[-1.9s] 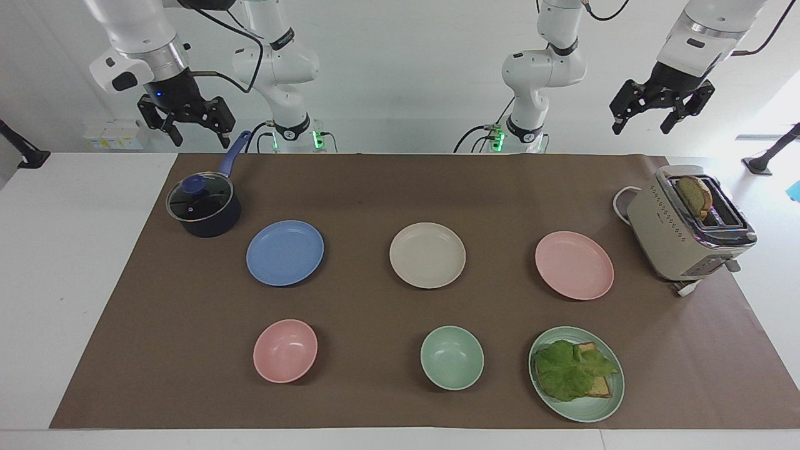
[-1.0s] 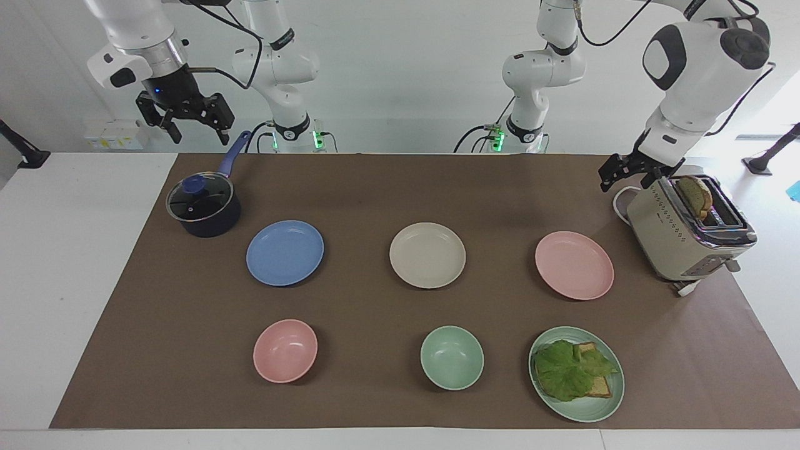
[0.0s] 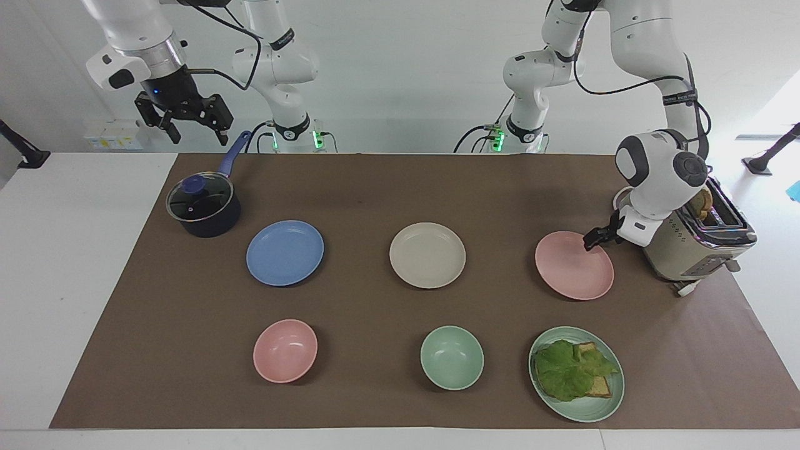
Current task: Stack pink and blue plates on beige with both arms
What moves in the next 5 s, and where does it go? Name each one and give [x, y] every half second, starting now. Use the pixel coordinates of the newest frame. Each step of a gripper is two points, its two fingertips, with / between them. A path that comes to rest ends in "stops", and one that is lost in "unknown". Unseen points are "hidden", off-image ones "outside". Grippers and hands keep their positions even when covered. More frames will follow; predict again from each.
pink plate: [574, 265] [575, 264] [562, 256] [544, 252] [490, 246] [444, 240] [429, 237] [423, 239] [421, 244] [426, 250] [428, 252]
robot's left gripper: [589, 248]/[617, 241] [594, 248]/[605, 245] [594, 244]/[596, 243] [579, 240]/[580, 240] [523, 238]/[524, 238] [478, 233]/[479, 233] [463, 231]/[464, 231] [457, 234]/[459, 234] [455, 239]/[456, 239] [461, 244]/[462, 244] [454, 245]/[471, 244]

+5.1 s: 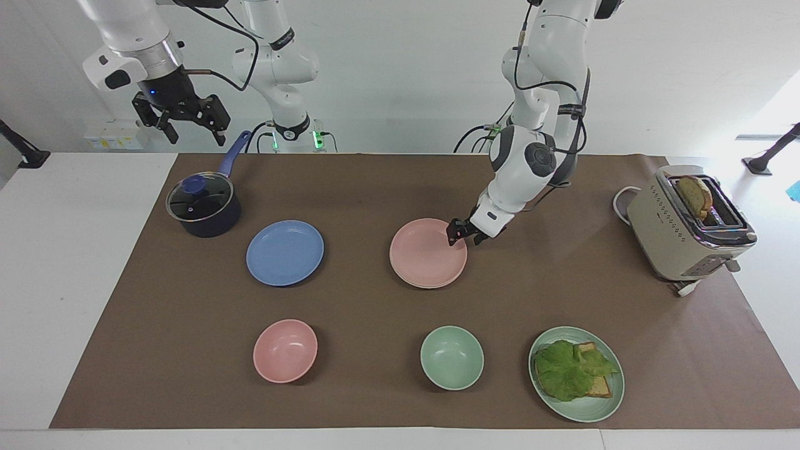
blue plate: [285, 252] [285, 252] [285, 252] [285, 252] [285, 252] [285, 252] [285, 252] [285, 251] [283, 242] [286, 214] [325, 198]
robot's left gripper: [452, 244]/[475, 244] [508, 241]/[540, 238] [592, 209]/[630, 206] [619, 158]/[662, 156] stops
robot's right gripper: [176, 140]/[221, 142] [175, 141]/[219, 143] [176, 146]/[220, 148] [193, 190]/[235, 186] [213, 232]/[249, 226] [224, 250]/[258, 243] [232, 254]/[262, 248] [246, 254]/[253, 253] [245, 247]/[247, 247] [241, 214]/[242, 214] [275, 191]/[277, 190]

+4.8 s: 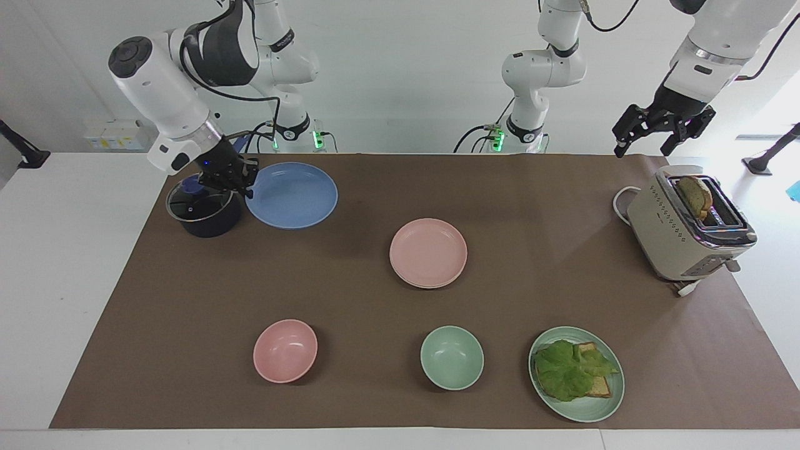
blue plate: [291, 195] [362, 201] [421, 232] [427, 240] [431, 246] [429, 250] stops
robot's right gripper: [248, 196]/[250, 196] [317, 195]/[319, 195] [383, 223]/[385, 223] [391, 230]/[393, 230] [395, 237]/[397, 237] [391, 241]/[396, 241] [369, 243]/[400, 244] [320, 241]/[357, 243] [281, 216]/[321, 218] [229, 193]/[271, 196] [203, 171]/[247, 174]

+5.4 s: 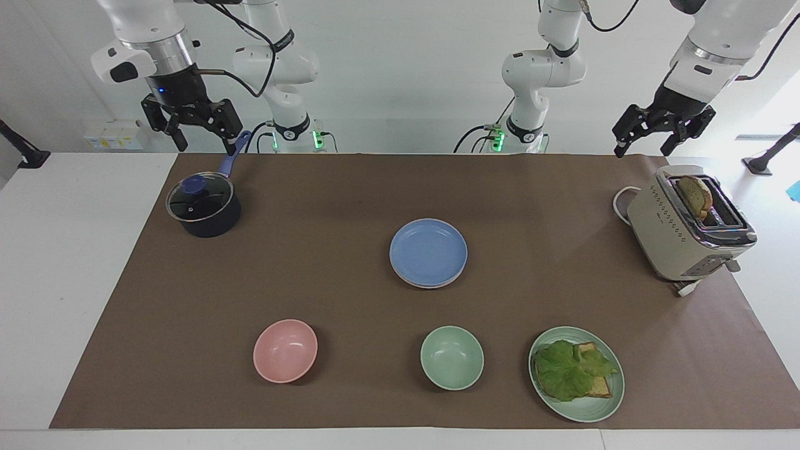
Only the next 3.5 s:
robot's right gripper: [186, 149]/[232, 153] [153, 132]/[195, 139] [190, 136]/[233, 139] [186, 137]/[231, 138] [177, 137]/[223, 138] stops

